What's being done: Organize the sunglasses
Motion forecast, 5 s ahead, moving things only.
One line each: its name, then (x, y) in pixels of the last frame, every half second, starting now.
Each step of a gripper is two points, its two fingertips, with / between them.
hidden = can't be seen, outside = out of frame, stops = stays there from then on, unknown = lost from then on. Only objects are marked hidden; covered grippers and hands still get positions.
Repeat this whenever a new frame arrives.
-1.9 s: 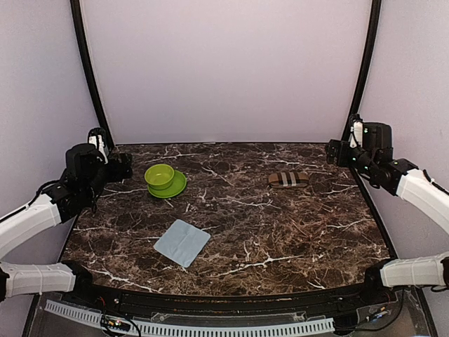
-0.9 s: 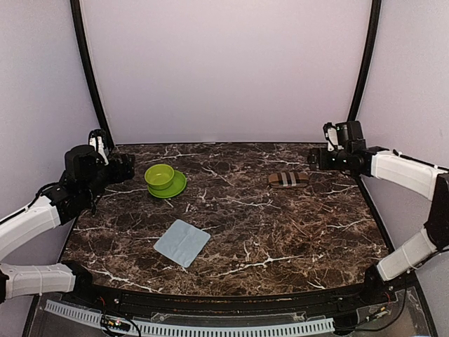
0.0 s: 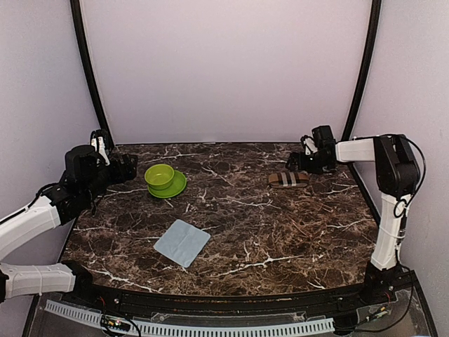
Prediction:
brown plaid glasses case: (288, 180) (286, 177) (288, 176) (287, 176) (278, 176) (250, 177) (219, 179) (201, 180) stops
robot's left gripper: (113, 163)/(137, 157) (113, 164)/(137, 158) (114, 167)/(137, 161) (113, 167)/(136, 161) (125, 174)/(149, 170) (168, 177)/(184, 181) (191, 175)/(199, 187) (196, 174)/(199, 187) stops
robot's right gripper: (286, 166)/(305, 169) (284, 174)/(303, 178) (279, 182)/(298, 182) (275, 183)/(294, 178) (275, 184)/(288, 179) (231, 174)/(241, 169) (207, 189)/(213, 183) (203, 193)/(206, 186) stops

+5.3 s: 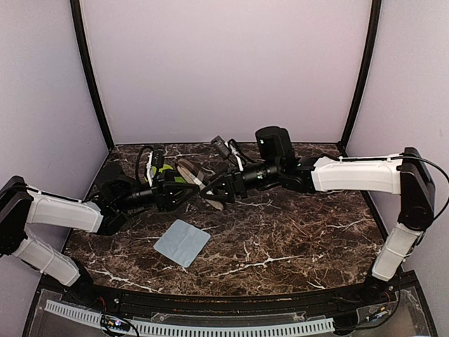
brown plaid glasses case: (201, 184) (201, 187) (201, 189) (201, 190) (202, 191) (205, 193) (207, 194) (206, 187) (207, 186) (209, 188) (210, 189)
robot's left gripper: (197, 178)/(198, 188) (196, 181)/(197, 191) (196, 182)/(197, 192) (196, 183)/(197, 193) (196, 184)/(196, 196) (197, 187)/(197, 198) (197, 193)/(194, 207) (193, 184)/(196, 195) (198, 189)/(201, 198) stops
robot's right gripper: (201, 196)/(205, 187) (201, 192)/(204, 186) (201, 194)/(204, 187) (201, 195)/(204, 188) (208, 190)/(207, 186) (212, 189)/(213, 187) (223, 178)/(229, 177) (242, 165)/(250, 160) (221, 188)/(229, 180) (219, 192)/(222, 187) (221, 192)/(223, 190)

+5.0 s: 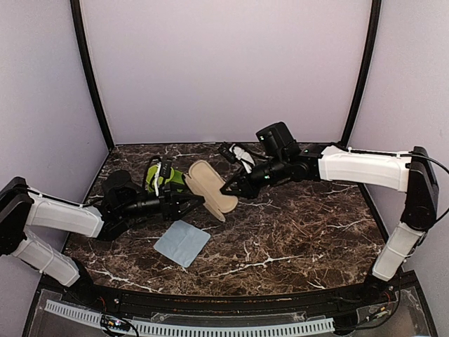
brown plaid glasses case: (210, 190) (222, 190) (234, 192) (232, 203) (230, 207) (232, 205) stops
robot's left gripper: (199, 191)/(202, 198) (195, 189)/(204, 197) (160, 188)/(182, 191) (149, 196)/(173, 198) (148, 202)/(172, 203) (150, 208)/(173, 209) (153, 216)/(173, 216) (152, 219)/(171, 219) (151, 215)/(171, 215) (152, 215)/(172, 215) (153, 213)/(174, 213)
robot's right gripper: (222, 192)/(223, 190) (230, 192)/(232, 191) (247, 187)/(248, 185) (243, 199)/(244, 197) (235, 204)/(240, 193) (233, 204)/(239, 190) (214, 199)/(223, 188) (202, 232)/(210, 225) (203, 237)/(211, 231) (205, 240)/(210, 236) (207, 239)/(208, 237)

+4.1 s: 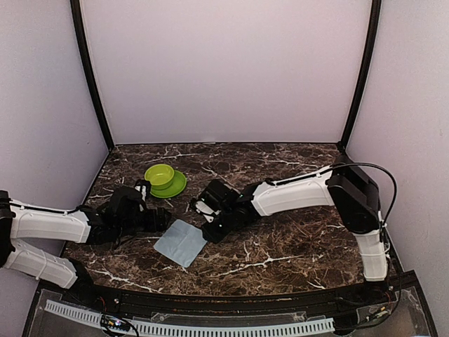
light blue cleaning cloth: (182, 243) (182, 243) (182, 242) (185, 241) (193, 237) stops
robot's left gripper: (151, 215)/(171, 215) (152, 213)/(173, 213) (153, 213)/(174, 213) (160, 215)/(179, 217) (170, 214)/(185, 216) (178, 212)/(189, 214) (179, 214)/(187, 216) (182, 216)/(188, 217) stops
robot's right gripper: (205, 239)/(211, 233) (205, 240)/(209, 237) (207, 238)/(208, 237) (210, 232)/(210, 232) (218, 225)/(218, 225) stops

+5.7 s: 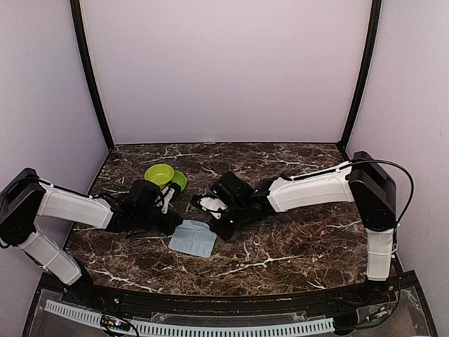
robot's left gripper: (181, 221)/(182, 221) (178, 228)/(180, 228) (176, 235)/(178, 236) (176, 236)/(177, 237) (174, 238)/(175, 238) (175, 239)/(176, 240) (173, 240)/(176, 242) (174, 239)/(177, 241) (170, 238)/(174, 241) stops
robot's right gripper: (212, 230)/(212, 230) (211, 242)/(211, 242) (210, 248)/(210, 248) (209, 249)/(209, 249) (209, 250)/(209, 249) (209, 250)/(209, 250) (208, 253)/(209, 252) (207, 256)/(209, 252) (207, 258)/(210, 254) (201, 251)/(204, 248) (201, 255)/(203, 252)

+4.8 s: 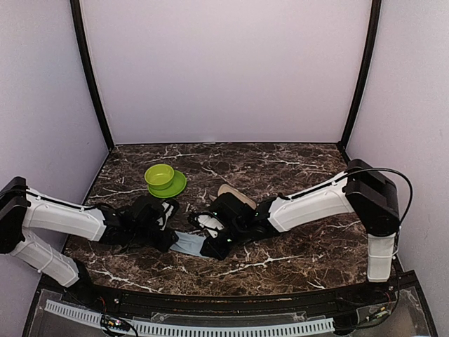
robot's left gripper: (172, 236)/(177, 239) (169, 240)/(175, 243) (165, 244)/(171, 247) (166, 240)/(172, 243) (169, 239)/(175, 242) (165, 243)/(171, 246) (168, 234)/(175, 237) (171, 239)/(178, 242) (168, 242)/(175, 245) (166, 243)/(173, 246) (164, 244)/(171, 247)

